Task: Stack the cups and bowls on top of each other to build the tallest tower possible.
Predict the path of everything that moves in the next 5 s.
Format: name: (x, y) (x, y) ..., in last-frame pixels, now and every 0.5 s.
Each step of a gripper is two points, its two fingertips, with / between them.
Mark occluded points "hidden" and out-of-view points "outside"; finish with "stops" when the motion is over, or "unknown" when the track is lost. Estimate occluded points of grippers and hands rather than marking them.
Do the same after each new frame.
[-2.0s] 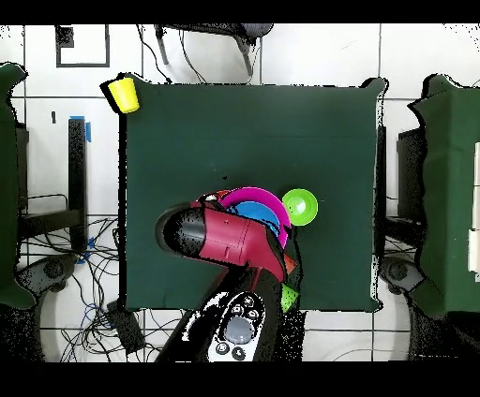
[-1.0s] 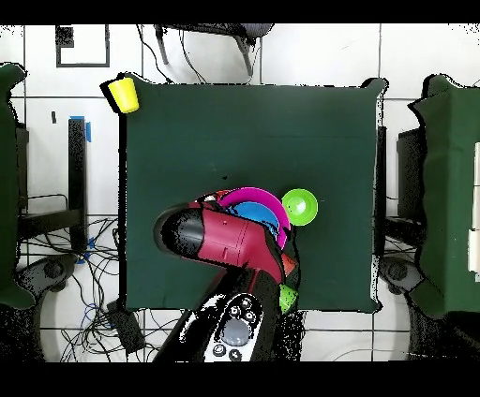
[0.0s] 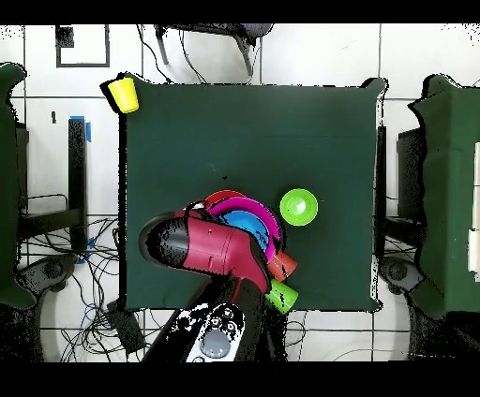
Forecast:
gripper: (221, 219)/(221, 219) (219, 219)/(219, 219) (220, 219)/(220, 219) (219, 220)/(219, 220) (220, 221)/(220, 221) (218, 220)/(220, 223) (213, 218)/(222, 231) (213, 220)/(222, 233) (213, 220)/(222, 233) (210, 227)/(220, 240) (205, 229)/(214, 243)

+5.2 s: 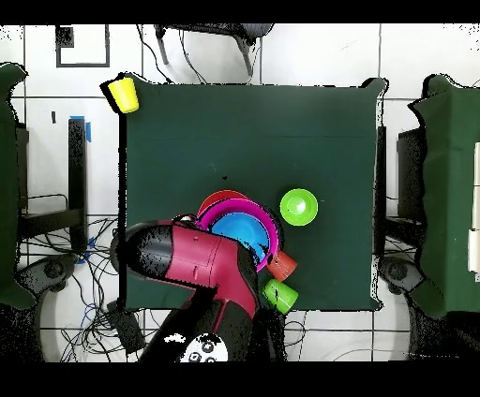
gripper: (203, 229)/(213, 243) (198, 227)/(208, 241) (179, 231)/(189, 245) (168, 217)/(178, 233) (159, 189)/(168, 205) (154, 151)/(164, 167) (169, 117)/(178, 132) (196, 102)/(205, 116) (231, 91)/(238, 106) (291, 86)/(298, 102) (325, 84)/(332, 101)

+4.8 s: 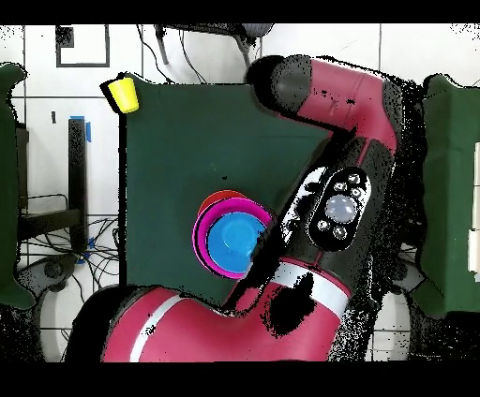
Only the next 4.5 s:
gripper: (321, 85)/(328, 102) (318, 81)/(325, 98) (307, 78)/(315, 95) (301, 77)/(310, 94) (302, 75)/(311, 91) (303, 71)/(312, 89) (303, 71)/(312, 89) (301, 79)/(310, 96) (298, 89)/(307, 106) (297, 92)/(306, 109)

